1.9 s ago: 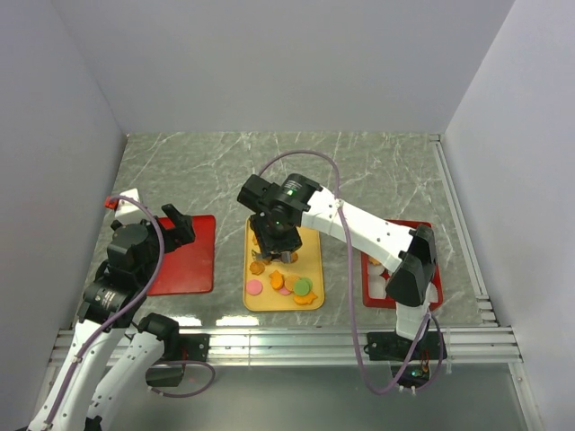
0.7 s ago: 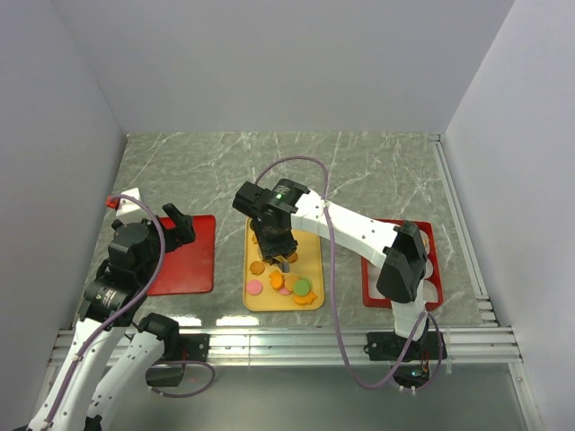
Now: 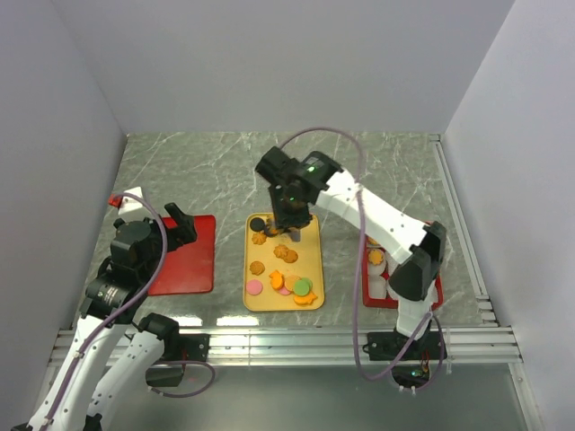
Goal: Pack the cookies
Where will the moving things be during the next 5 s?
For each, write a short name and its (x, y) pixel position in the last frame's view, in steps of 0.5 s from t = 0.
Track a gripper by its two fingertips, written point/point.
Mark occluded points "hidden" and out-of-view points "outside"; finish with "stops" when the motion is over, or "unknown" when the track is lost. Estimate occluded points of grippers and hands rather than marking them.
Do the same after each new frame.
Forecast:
orange fish cookie: (276, 230) (369, 196) (391, 235) (395, 255) (394, 265) stops
metal tongs: (283, 232) (376, 212) (399, 244) (402, 260) (402, 267) (402, 254) (380, 232) (327, 240) (279, 256) (279, 246) (286, 246)
robot's right gripper: (283, 230)/(293, 229) (373, 215)/(383, 217) (406, 244)/(415, 248) (399, 262)/(409, 267) (396, 265)/(412, 273) (399, 250)/(414, 259) (385, 228)/(400, 235) (307, 237)/(324, 236) (273, 261)/(289, 257) (272, 247)/(289, 241) (285, 250)/(302, 245)

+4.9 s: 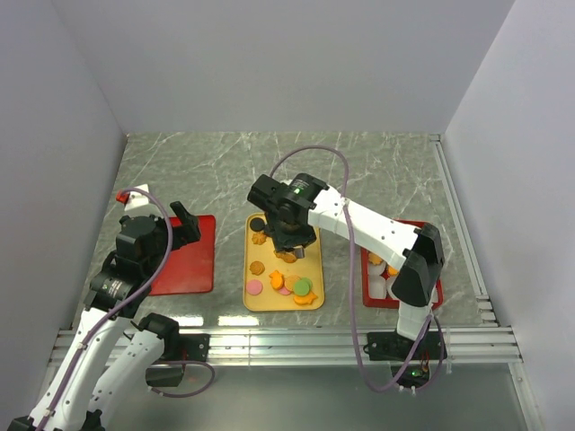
orange flower cookie: (281, 251) hidden hidden (280, 251) (310, 224) hidden hidden (419, 266) stops
metal tongs: (287, 245) (285, 250) (287, 256) (286, 255) (315, 229) (377, 235) (418, 257) (422, 267) (422, 262) (422, 256) (387, 231)
robot's right gripper: (286, 251)/(303, 246) (280, 251)/(297, 246) (284, 261)/(299, 257) (285, 258)/(296, 256) (300, 226)/(311, 225) (388, 228)/(401, 233) (419, 255)/(430, 264) (417, 267)/(427, 276) (416, 263)/(429, 274) (422, 250)/(434, 260) (391, 224)/(404, 230)

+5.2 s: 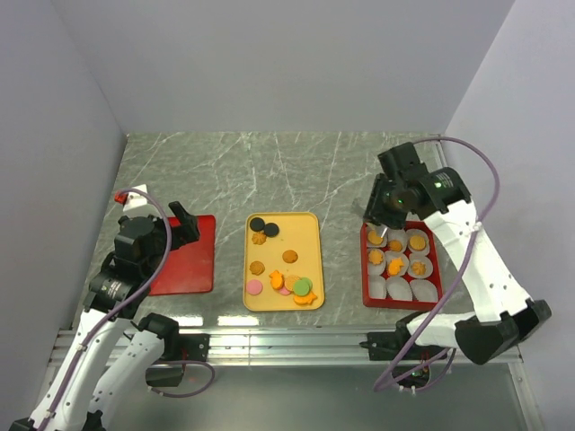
orange fish cookie: (277, 279) (277, 279) (277, 279) (277, 279) (277, 279) (277, 280) (275, 282) (275, 280) (282, 264) (289, 255) (289, 255)
metal tongs: (370, 219) (324, 246) (304, 267) (288, 276) (283, 279) (283, 281) (283, 281) (285, 280) (295, 258) (355, 229) (328, 249)
robot's right gripper: (366, 219)/(379, 224) (322, 248)/(336, 248) (305, 272)/(319, 268) (284, 279)/(299, 272) (280, 281)/(295, 274) (279, 283)/(294, 275) (280, 283)/(295, 276) (283, 283)/(294, 278) (295, 253)/(305, 251) (358, 232)/(369, 233) (346, 254)/(362, 254)

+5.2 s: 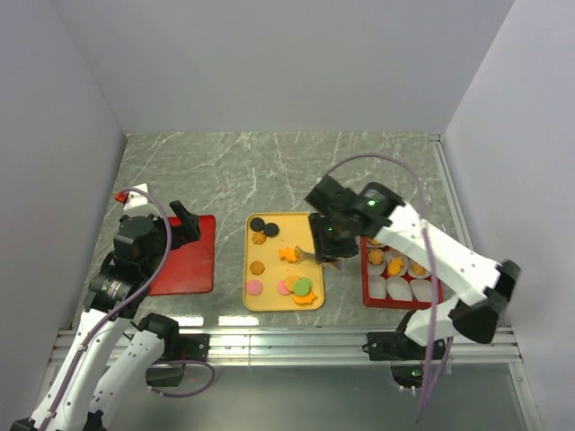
orange swirl cookie: (290, 256) (290, 256) (290, 256) (289, 249) (287, 242) (310, 221) (360, 231) (380, 251) (379, 263) (377, 266) (375, 270)
metal tongs: (317, 258) (305, 254) (297, 257) (296, 251) (295, 243) (319, 226) (370, 242) (390, 266) (391, 280) (388, 288) (381, 296)
robot's right gripper: (319, 260)/(335, 258) (298, 254)/(313, 249) (294, 261)/(309, 256) (293, 254)/(304, 249) (292, 245)/(303, 241) (323, 228)/(333, 226) (377, 242)/(389, 244) (389, 266)/(400, 269) (388, 283)/(399, 287) (390, 289)/(401, 292) (384, 295)/(405, 300)

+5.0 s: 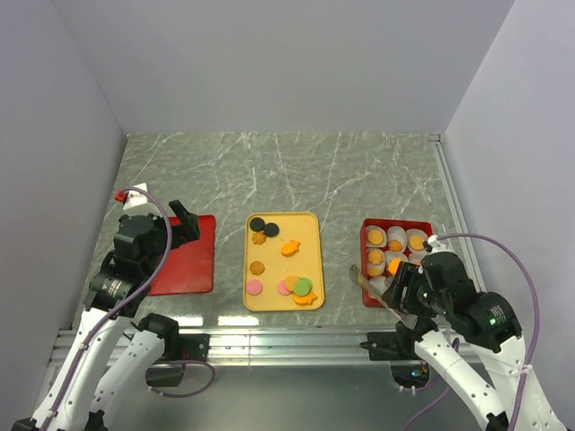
orange fish cookie: (395, 267) hidden hidden (395, 267) (395, 267) (375, 247) (354, 228) (344, 218) hidden (344, 218) (344, 218)
orange flower cookie: (419, 268) hidden hidden (419, 268) (419, 268) hidden hidden (365, 216) hidden (366, 216) (366, 216)
orange swirl cookie: (375, 270) (375, 270) (375, 270) (375, 270) (375, 270) (355, 252) (334, 233) (325, 224) hidden (325, 224) (325, 224)
metal tongs: (381, 296) (351, 308) (326, 323) stops
red box with paper cups: (402, 264) (402, 264) (402, 264) (402, 264) (402, 264) (380, 245) (358, 225) (349, 215) stops
robot's right gripper: (384, 295)/(405, 301) (387, 264)/(412, 271) (356, 283)/(384, 287) (343, 244)/(366, 246) (354, 230)/(373, 233) (354, 237)/(356, 237) (323, 206)/(323, 206) (305, 190)/(319, 191) (316, 189)/(346, 191) (326, 312)/(354, 311) (316, 332)/(343, 328)

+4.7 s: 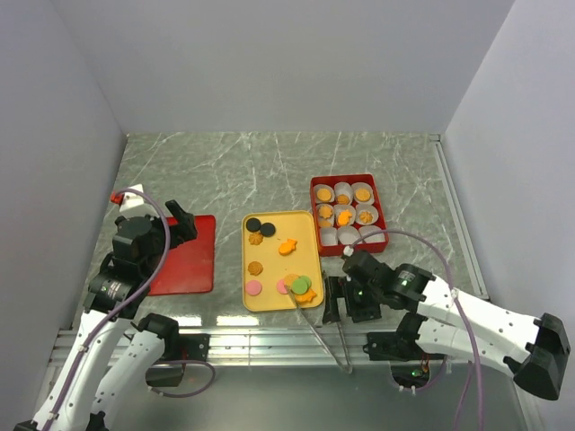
metal tongs: (326, 323) (326, 324) (323, 326) (324, 324) (325, 301) (324, 298) (319, 300) (317, 298) (320, 290) (322, 256) (352, 236)
round green cookie: (299, 286) (299, 286) (299, 286) (305, 283) hidden hidden hidden hidden hidden (311, 273) (311, 273)
robot's right gripper: (324, 322)/(351, 321) (311, 336)/(337, 330) (309, 342)/(337, 331) (318, 339)/(336, 332) (322, 306)/(341, 301) (322, 305)/(342, 299) (319, 312)/(336, 306) (317, 313)/(333, 307) (320, 302)/(332, 297) (313, 265)/(325, 262) (346, 245)/(357, 244)

